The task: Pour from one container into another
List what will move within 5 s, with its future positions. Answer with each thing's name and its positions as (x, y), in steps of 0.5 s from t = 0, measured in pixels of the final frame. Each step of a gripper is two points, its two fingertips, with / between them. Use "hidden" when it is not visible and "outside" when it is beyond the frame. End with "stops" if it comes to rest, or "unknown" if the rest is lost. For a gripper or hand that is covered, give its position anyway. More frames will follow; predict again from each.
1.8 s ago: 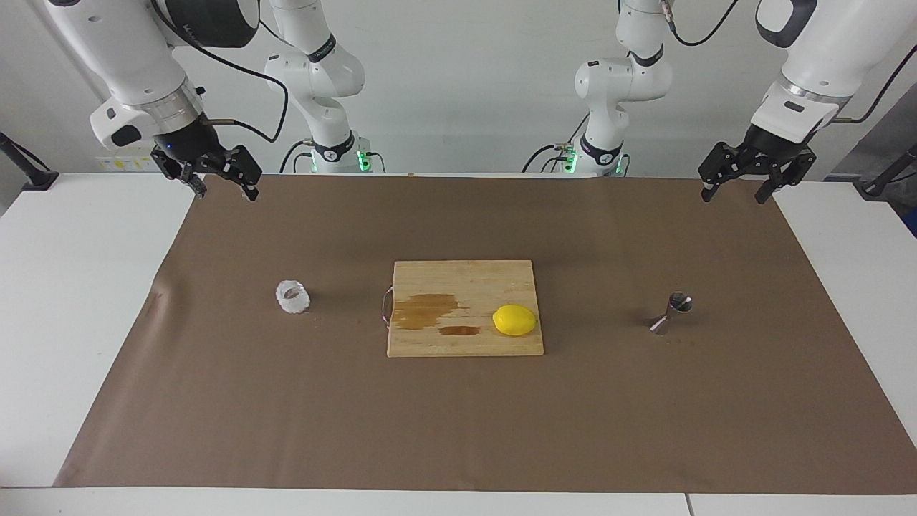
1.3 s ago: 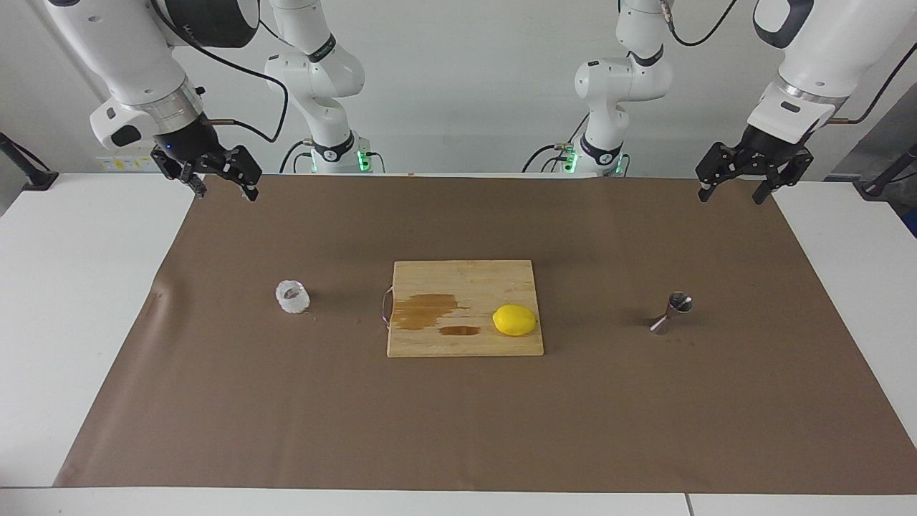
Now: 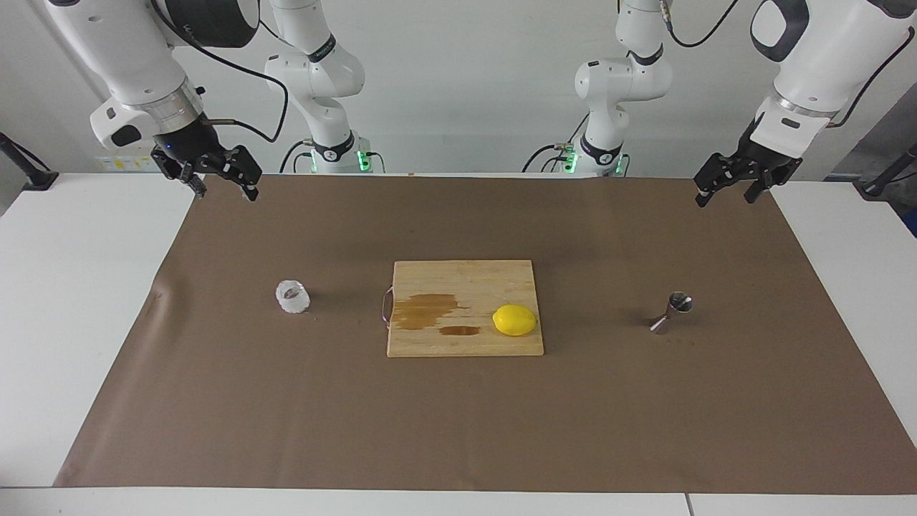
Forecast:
robot's left gripper: (705, 203)/(749, 199) (708, 211)/(737, 203) (690, 249)/(697, 225) (678, 268)/(676, 234) (695, 278)/(685, 245) (703, 297)/(689, 262) (707, 317)/(690, 281) (708, 328)/(689, 291) (697, 332)/(680, 295) (690, 331)/(674, 294) (687, 330)/(672, 292)

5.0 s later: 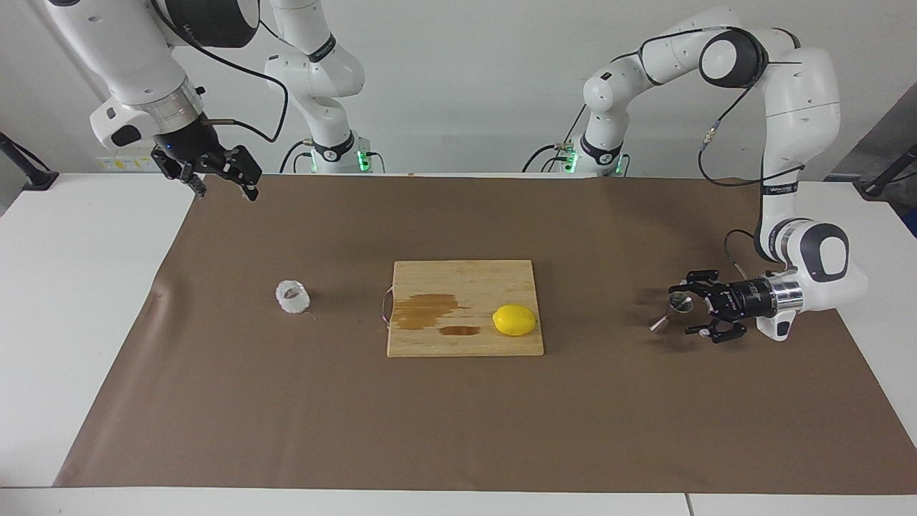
metal jigger: (671, 312) (671, 312) (671, 312) (671, 312) (670, 312) (668, 311) (658, 305) (639, 300) (573, 284) (504, 279) (457, 280)
robot's left gripper: (687, 329)/(671, 292) (683, 326)/(669, 289) (680, 322)/(668, 289) (679, 319)/(668, 289) (677, 316)/(669, 291) (674, 312)/(668, 294) (659, 306)/(655, 288) (620, 297)/(619, 279) (566, 282)/(567, 265) (504, 278)/(506, 260) (445, 284)/(446, 265)

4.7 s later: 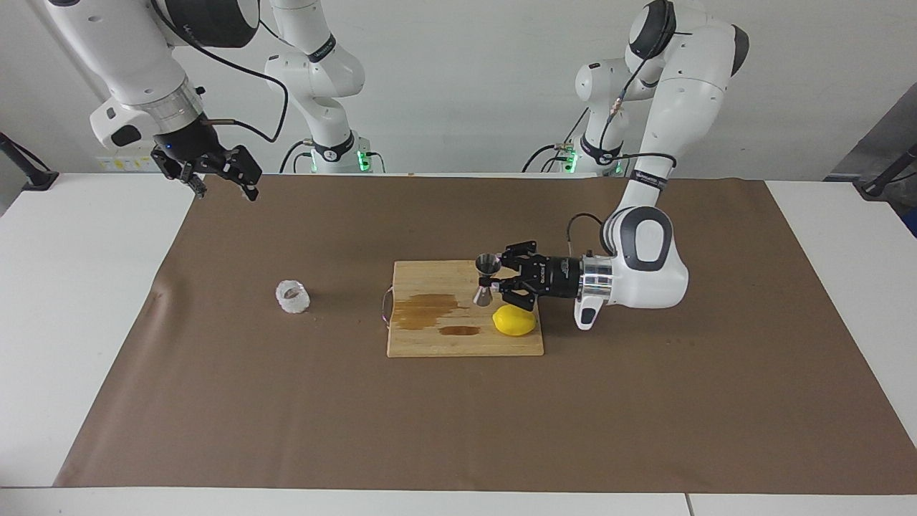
metal jigger: (484, 280) (445, 281) (431, 283) (434, 275) (435, 264) (437, 266) (440, 275) stops
robot's left gripper: (483, 281)/(485, 263) (433, 283)/(434, 265) (426, 287)/(428, 270) (432, 284)/(433, 267) (431, 267)/(430, 249) (442, 280)/(439, 264) (437, 284)/(433, 267) (436, 286)/(432, 270) (438, 288)/(434, 273) (444, 295)/(437, 268) (447, 295)/(440, 263)

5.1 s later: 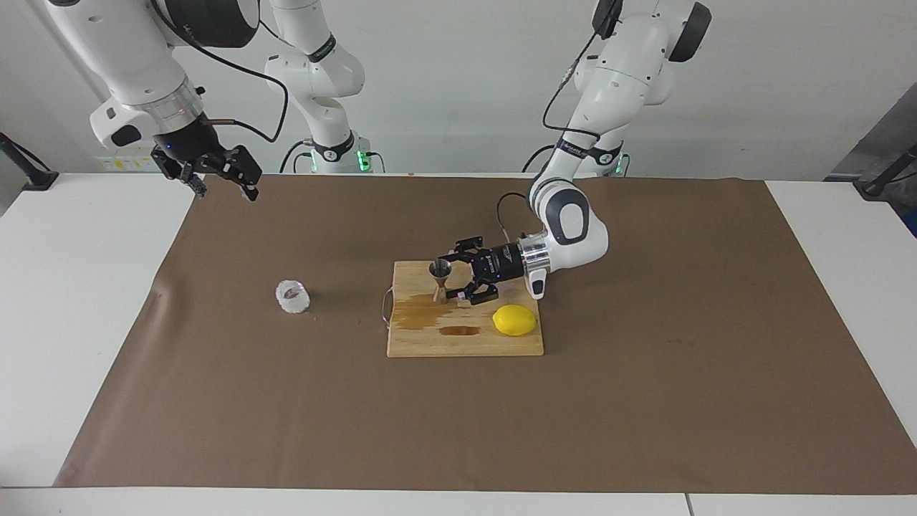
robot's left gripper: (445, 292)/(439, 260) (446, 282)/(442, 249) (474, 273)/(474, 239) (525, 282)/(532, 255) (565, 293)/(582, 272) (598, 281)/(631, 271) (644, 255)/(691, 249) (691, 226)/(741, 221) (701, 221)/(752, 217) (676, 209)/(722, 209) (691, 200)/(742, 203)
robot's right gripper: (203, 193)/(251, 197) (204, 192)/(253, 193) (203, 210)/(254, 194) (195, 231)/(232, 199) (215, 265)/(234, 228) (243, 307)/(260, 270) (275, 316)/(287, 279) (278, 314)/(287, 278) (286, 314)/(294, 279) (290, 315)/(297, 280) (296, 311)/(300, 290)

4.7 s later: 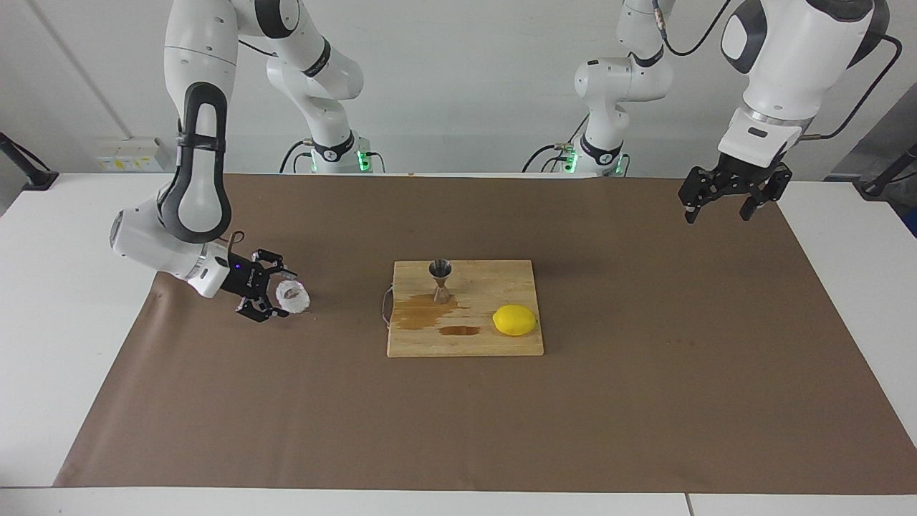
small clear cup: (292, 297) (292, 297) (297, 295) (322, 287) (369, 278) (392, 270) (410, 264) stops
robot's left gripper: (678, 206)/(725, 207) (699, 201)/(752, 203) (702, 206)/(755, 208) (703, 216)/(755, 217) (700, 216)/(752, 217) (701, 211)/(754, 212) (700, 206)/(753, 209) stops
robot's right gripper: (292, 315)/(299, 282) (296, 310)/(300, 291) (303, 307)/(307, 288) (338, 299)/(343, 279) (374, 292)/(380, 271) (395, 285)/(401, 265) (407, 280)/(412, 260) (411, 278)/(414, 259) stops

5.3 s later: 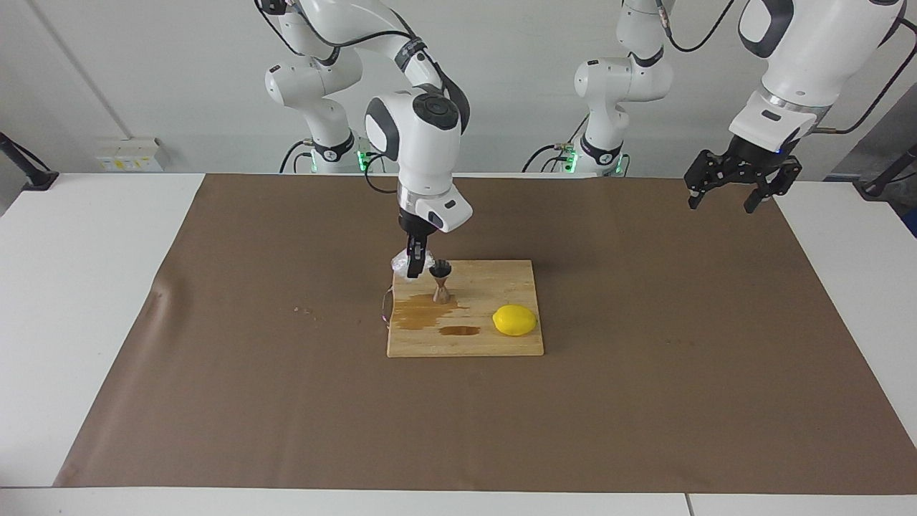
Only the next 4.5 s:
small clear cup: (411, 262) (413, 262) (414, 262) (415, 263) (415, 264) (418, 262) (412, 258) (359, 272) (313, 281) (301, 292)
robot's right gripper: (413, 276)/(413, 258) (415, 275)/(415, 257) (416, 275)/(416, 258) (416, 275)/(416, 258) (417, 276)/(416, 259) (419, 275)/(420, 257) (411, 275)/(414, 257) (355, 289)/(362, 268) (308, 295)/(315, 275) (302, 306)/(309, 288)

